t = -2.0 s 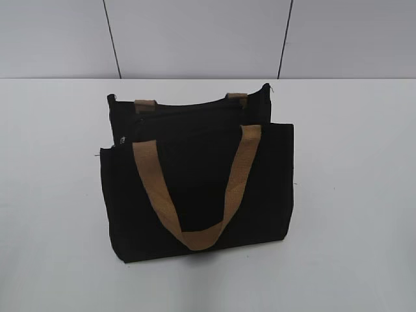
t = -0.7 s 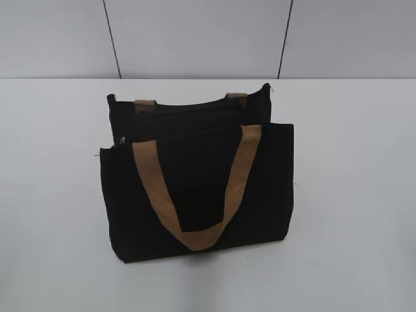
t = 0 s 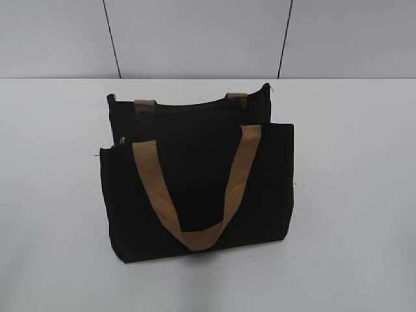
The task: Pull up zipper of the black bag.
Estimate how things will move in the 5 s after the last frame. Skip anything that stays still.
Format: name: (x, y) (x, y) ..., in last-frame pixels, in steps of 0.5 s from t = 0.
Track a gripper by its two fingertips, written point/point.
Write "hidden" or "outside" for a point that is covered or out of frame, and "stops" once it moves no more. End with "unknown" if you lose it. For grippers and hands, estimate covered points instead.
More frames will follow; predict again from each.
metal zipper pull with ring: (121, 142) (121, 142) (121, 142) (121, 142) (121, 142) (121, 142) (122, 141) (124, 139) (119, 136) (102, 128) (108, 127)
robot's left gripper: outside outside (41, 159)/(53, 172) (77, 154)/(83, 176) (106, 173)/(111, 196) (114, 176)/(119, 200) (132, 169)/(136, 194) (132, 176)/(135, 196) (132, 182)/(133, 186) (103, 140)/(104, 144) (90, 138)/(91, 142)
robot's right gripper: outside outside outside outside outside outside outside outside outside outside (390, 96)/(404, 96)

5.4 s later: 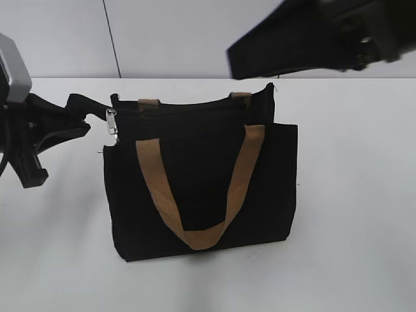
robot's left gripper: (84, 123)/(86, 128) (80, 118)/(83, 123) (77, 119)/(79, 123) (77, 119)/(80, 123) (79, 118)/(81, 123) (80, 118)/(82, 123) (81, 118)/(83, 123) (77, 119)/(79, 124) (75, 110)/(78, 114) (74, 106)/(77, 111) (74, 99)/(76, 104)
robot's right gripper: (245, 61)/(266, 62) (92, 98)/(121, 93) (101, 133)/(128, 127) (97, 138)/(123, 134) (96, 133)/(117, 130) (102, 137)/(120, 134) (104, 137)/(118, 135) (114, 132)/(114, 132) (101, 139)/(127, 135) (98, 144)/(120, 141) (99, 150)/(118, 147)

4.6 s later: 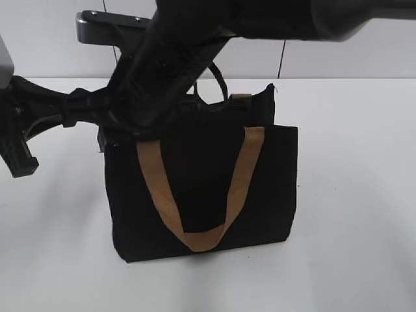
black bag with brown handles: (200, 175) (200, 175) (200, 175) (200, 175) (200, 175) (199, 175) (198, 171) (198, 170) (204, 162) (199, 172) (202, 174)
metal zipper pull with ring: (114, 131) (114, 132) (115, 131) (117, 130) (118, 129) (122, 123) (146, 112) (201, 103) (250, 96) (252, 103) (257, 110)
robot's left gripper: (74, 106)/(77, 111) (72, 94)/(74, 99) (57, 72)/(60, 78) (58, 68)/(61, 74) (59, 68)/(62, 74) (39, 72)/(43, 77) (33, 75)/(37, 79) (28, 76)/(32, 80) (31, 76)/(35, 80) (33, 77)/(34, 78) (31, 63)/(58, 83)
robot's right gripper: (100, 148)/(119, 144) (99, 151)/(118, 148) (92, 136)/(120, 133) (93, 144)/(120, 140) (114, 140)/(115, 140) (118, 132)/(118, 132) (148, 126)/(148, 126) (208, 129)/(208, 129) (266, 108)/(266, 108) (261, 103)/(268, 101) (258, 77)/(283, 71)

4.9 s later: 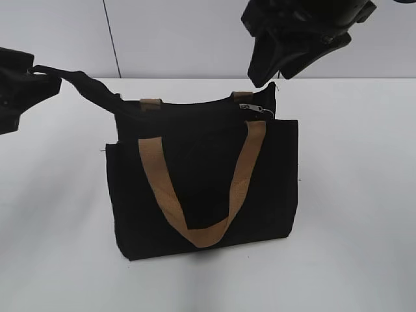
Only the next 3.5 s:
robot's left gripper: (35, 65)/(57, 84) (27, 112)/(53, 128) outside outside outside outside outside outside
robot's right gripper: (256, 81)/(281, 75) (299, 57)/(324, 45) (365, 35)/(393, 25) outside outside outside outside outside

